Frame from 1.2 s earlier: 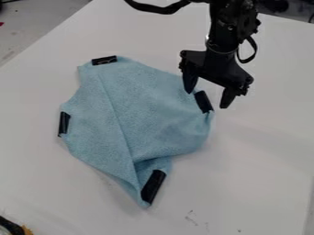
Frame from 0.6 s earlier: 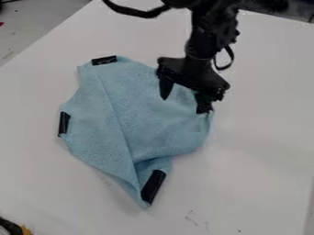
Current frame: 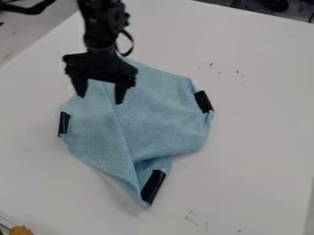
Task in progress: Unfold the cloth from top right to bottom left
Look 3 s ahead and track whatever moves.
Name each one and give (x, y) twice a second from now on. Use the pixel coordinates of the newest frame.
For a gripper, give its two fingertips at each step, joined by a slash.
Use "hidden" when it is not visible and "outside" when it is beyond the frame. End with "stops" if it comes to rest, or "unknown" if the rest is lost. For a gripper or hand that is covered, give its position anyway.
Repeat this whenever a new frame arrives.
light blue cloth with black tape tabs: (134, 123) (134, 123) (134, 123) (134, 123) (132, 124) (113, 127) (87, 133)
black robot gripper: (82, 97)/(118, 104) (39, 113)/(75, 116) (36, 123)/(67, 125) (49, 128)/(69, 130) (58, 128)/(63, 128) (20, 123)/(25, 123) outside

